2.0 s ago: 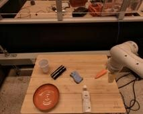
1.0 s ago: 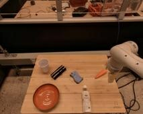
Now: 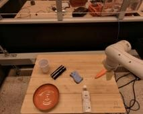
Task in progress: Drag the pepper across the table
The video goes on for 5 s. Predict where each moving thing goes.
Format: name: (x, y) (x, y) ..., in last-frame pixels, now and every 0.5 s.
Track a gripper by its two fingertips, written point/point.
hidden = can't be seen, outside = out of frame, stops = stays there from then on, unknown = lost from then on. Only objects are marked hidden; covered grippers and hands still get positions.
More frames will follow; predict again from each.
robot's right gripper: (108, 80)/(102, 65) (108, 79)/(101, 64) (107, 78)/(99, 64) (107, 77)/(98, 64) (106, 77)/(96, 64) (105, 76)/(95, 64) (104, 76)/(94, 65) (104, 76)/(93, 66) (104, 77)/(92, 67) (103, 79)/(92, 69) (103, 80)/(92, 70)

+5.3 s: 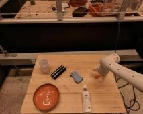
orange pepper: (101, 74) (101, 74) (101, 74) (101, 74) (101, 74) (101, 74) (99, 73) (97, 73) (96, 72) (94, 72) (93, 72)
robot's right gripper: (104, 81)/(93, 71) (104, 81)/(93, 71) (104, 82)/(93, 71) (104, 82)/(93, 72) (103, 82)/(93, 71) (101, 80)/(94, 73) (98, 78)/(94, 74) (95, 76)/(94, 75) (93, 76)/(92, 75) (91, 76)/(91, 76) (91, 76)/(90, 76)

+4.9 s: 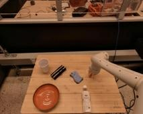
orange pepper: (94, 72) (92, 73) (90, 73) (90, 74) (90, 74) stops
robot's right gripper: (91, 76)/(90, 76) (90, 76)/(89, 76) (88, 77)/(88, 76) (88, 77)/(87, 77) (88, 78)/(87, 77) stops

